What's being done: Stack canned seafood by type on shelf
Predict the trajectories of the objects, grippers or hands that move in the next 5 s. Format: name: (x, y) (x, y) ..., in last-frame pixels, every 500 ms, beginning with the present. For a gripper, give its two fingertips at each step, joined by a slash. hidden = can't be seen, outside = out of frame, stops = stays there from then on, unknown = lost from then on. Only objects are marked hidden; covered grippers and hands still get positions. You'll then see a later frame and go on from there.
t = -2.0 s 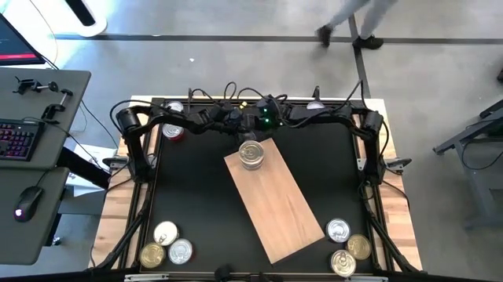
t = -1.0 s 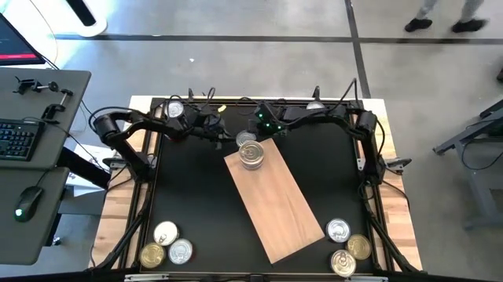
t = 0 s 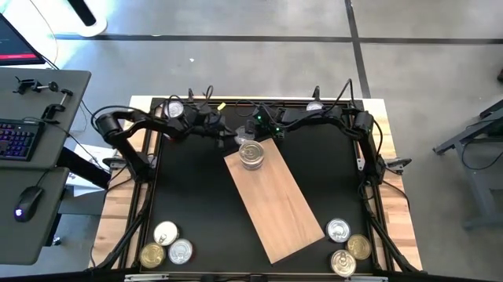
left gripper: (222, 146)/(237, 135) (224, 143)/(237, 128) (227, 145)/(239, 131) (231, 149)/(242, 138) (232, 150)/(244, 141) (231, 152)/(243, 143) (229, 154)/(241, 143) (227, 152)/(240, 139) (230, 150)/(242, 137) stops
right gripper: (246, 131)/(263, 140) (246, 131)/(263, 140) (246, 129)/(261, 139) (242, 127)/(256, 137) (235, 131)/(253, 139) (236, 134)/(254, 139) (242, 123)/(258, 129) (249, 119)/(263, 126) (251, 125)/(265, 133) (249, 128)/(264, 136) (244, 124)/(260, 131)

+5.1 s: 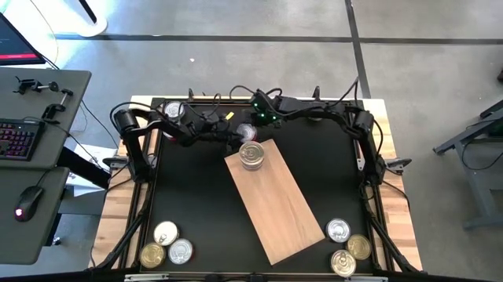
red can with silver lid: (246, 133) (244, 134) (248, 139) stops
left gripper: (231, 150)/(244, 138) (232, 151)/(244, 141) (229, 153)/(241, 144) (226, 153)/(240, 145) (214, 155)/(224, 143) (214, 145)/(225, 135) (217, 133)/(227, 126) (216, 132)/(227, 124) (213, 130)/(226, 123) (208, 129)/(225, 124) (205, 133)/(223, 128)
right gripper: (242, 122)/(259, 129) (235, 128)/(254, 136) (235, 128)/(255, 136) (233, 115)/(243, 121) (273, 132)/(280, 138) (293, 138)/(299, 146) (291, 133)/(300, 142) (284, 132)/(298, 140) (273, 119)/(288, 127) (264, 103)/(278, 109) (258, 103)/(271, 112)

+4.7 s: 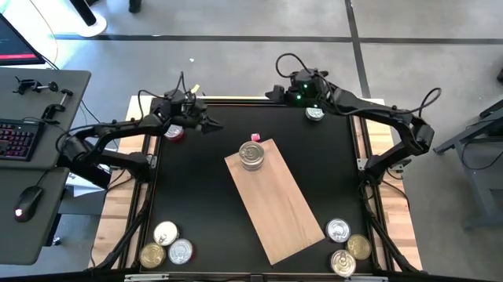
red can with silver lid: (251, 141) (251, 140) (251, 142) hidden hidden (277, 114) hidden (281, 168) (269, 176) (261, 181) (260, 180)
left gripper: (205, 132)/(223, 128) (205, 133)/(223, 128) (206, 133)/(223, 128) (206, 134)/(224, 128) (205, 135)/(223, 129) (205, 135)/(223, 130) (216, 134)/(232, 129) (212, 121)/(220, 112) (208, 115)/(211, 103) stops
right gripper: (265, 95)/(278, 102) (253, 109)/(266, 118) (240, 124)/(263, 127) (236, 137)/(261, 139) (239, 136)/(262, 137) (256, 120)/(280, 118) (286, 122)/(303, 128) (288, 147)/(291, 162) (275, 166)/(271, 186) (267, 171)/(263, 192) (265, 171)/(263, 192)

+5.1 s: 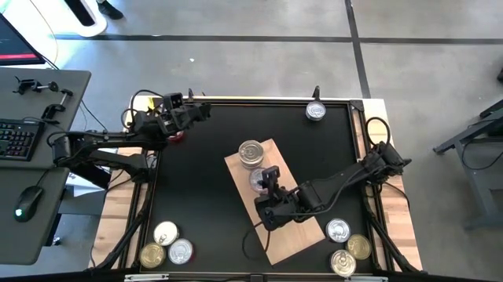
red can with silver lid: (174, 131) (174, 131) (174, 131) (174, 131) (174, 131) (174, 131) (177, 130) (185, 127) hidden hidden hidden
left gripper: (207, 118)/(211, 106) (208, 119)/(211, 108) (211, 123)/(220, 114) (208, 123)/(228, 112) (194, 123)/(212, 111) (185, 134)/(196, 127) (182, 137)/(194, 128) (186, 136)/(199, 128) (212, 148)/(226, 140) (216, 148)/(228, 139) (213, 144)/(223, 134)
right gripper: (265, 172)/(263, 192) (269, 172)/(263, 193) (280, 159)/(272, 180) (301, 137)/(300, 155) (315, 133)/(317, 148) (302, 137)/(309, 148) (295, 130)/(308, 142) (293, 126)/(307, 139) (297, 117)/(303, 129) (284, 113)/(289, 125) (266, 112)/(271, 123)

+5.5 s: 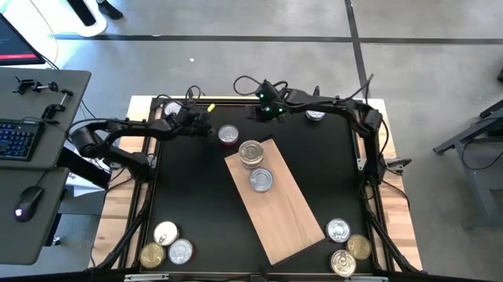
red can with silver lid: (228, 136) (237, 133) (238, 132) (241, 133) (244, 133) (246, 134) (244, 135) stops
left gripper: (210, 141)/(217, 129) (218, 146)/(224, 137) (225, 149)/(231, 138) (228, 147)/(236, 135) (232, 145)/(241, 133) (233, 143)/(244, 131) (229, 140)/(241, 130) (225, 137)/(237, 129) stops
right gripper: (248, 111)/(254, 121) (243, 119)/(248, 129) (246, 121)/(251, 131) (247, 123)/(254, 133) (247, 125)/(256, 135) stops

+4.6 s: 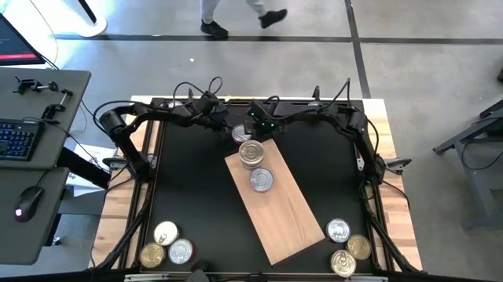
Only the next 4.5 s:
red can with silver lid: (241, 134) (242, 134) (242, 135) (239, 135) (236, 136) (229, 146) (226, 155) (227, 154) (230, 152) (235, 140)
left gripper: (222, 136)/(234, 128) (224, 139)/(235, 130) (225, 142)/(235, 132) (225, 142)/(234, 131) (224, 141)/(235, 131) (224, 140)/(235, 131) (213, 139)/(225, 135) (205, 148)/(220, 144) (211, 156)/(226, 148) (222, 149)/(234, 139)
right gripper: (246, 126)/(255, 137) (244, 127)/(255, 138) (241, 128)/(255, 139) (239, 129)/(254, 139) (236, 130)/(253, 139) (233, 129)/(250, 138) (233, 123)/(245, 134) (235, 120)/(242, 131) (236, 116)/(242, 127) (239, 114)/(244, 124)

